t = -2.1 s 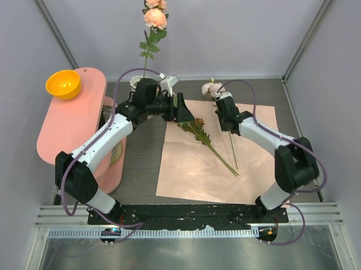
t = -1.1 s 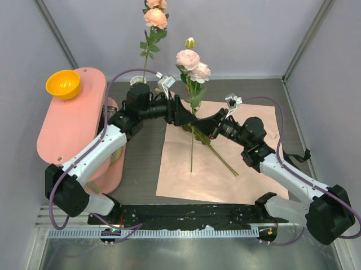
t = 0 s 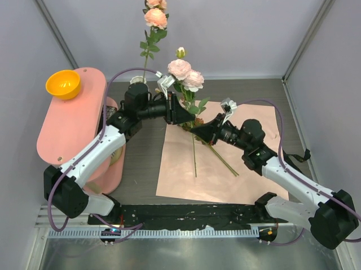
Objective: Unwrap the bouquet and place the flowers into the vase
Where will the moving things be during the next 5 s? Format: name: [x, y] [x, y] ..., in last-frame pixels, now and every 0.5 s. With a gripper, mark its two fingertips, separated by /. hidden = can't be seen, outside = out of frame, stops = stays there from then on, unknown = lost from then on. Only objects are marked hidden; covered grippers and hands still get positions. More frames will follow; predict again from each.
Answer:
pale pink rose stem: [188, 97] [167, 70] [146, 43] [112, 18] [116, 28] [121, 37] [126, 46] [131, 55] stops
robot's left gripper: [193, 116]/[194, 117] [191, 115]/[191, 115] [156, 72]/[157, 72] [108, 26]/[109, 25] [117, 35]/[117, 35] [124, 57]/[131, 55] [122, 80]/[140, 74] [164, 100]/[175, 99] [171, 111]/[181, 114] stops
robot's right gripper: [192, 129]/[192, 129] [194, 131]/[199, 127] [214, 131]/[226, 127] [220, 132]/[232, 128] [219, 132]/[231, 129] [218, 134]/[231, 130] [212, 136]/[224, 133] [210, 142]/[214, 141] [209, 146]/[212, 145] [211, 151]/[214, 150] [212, 150]/[213, 150]

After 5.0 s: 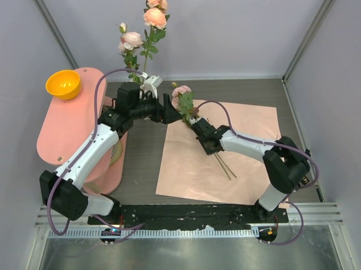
bright pink rose stem: [194, 120] [207, 98] [193, 88] [186, 92] [181, 97] [165, 65] [113, 23] [106, 19] [107, 51] [103, 58] [103, 58]
robot's left gripper: [171, 113]/[182, 116] [175, 115]/[185, 118] [187, 119]/[192, 120] [189, 118]/[193, 119] [191, 119]/[192, 120] [180, 96]/[180, 96] [117, 44]/[118, 44] [119, 39]/[120, 38] [118, 57]/[134, 55] [131, 82]/[152, 81] [159, 110]/[174, 112]
robot's right gripper: [212, 149]/[213, 149] [217, 137]/[218, 137] [200, 147]/[200, 147] [199, 152]/[199, 152] [199, 158]/[199, 158] [209, 147]/[222, 141] [226, 140]/[242, 138] [226, 140]/[243, 139] [224, 141]/[241, 140] [213, 145]/[230, 142] [209, 146]/[216, 143]

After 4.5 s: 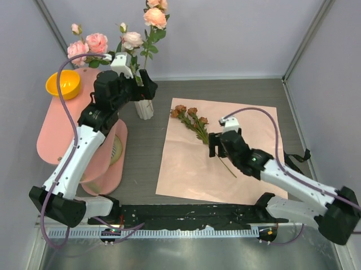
rust brown rose stem: [199, 130] [199, 130] [200, 130] [216, 92] [230, 95] [211, 94] [204, 76] [139, 35] [120, 26] [121, 35] [127, 56]
robot's left gripper: [137, 84]/[157, 84] [160, 111]/[175, 114] [162, 111]/[177, 115] [164, 112]/[178, 116] [192, 129]/[199, 136] [209, 131]/[213, 134] [212, 117]/[212, 117] [139, 44]/[140, 44] [128, 39]/[128, 39] [124, 47]/[126, 46] [121, 80]/[141, 72]
robot's right gripper: [210, 146]/[228, 142] [209, 146]/[216, 143] [213, 150]/[215, 149] [221, 126]/[221, 126] [220, 133]/[221, 133] [208, 143]/[208, 143] [205, 146]/[214, 140] [212, 143]/[224, 139] [215, 143]/[227, 139] [215, 144]/[227, 141] [212, 146]/[223, 143]

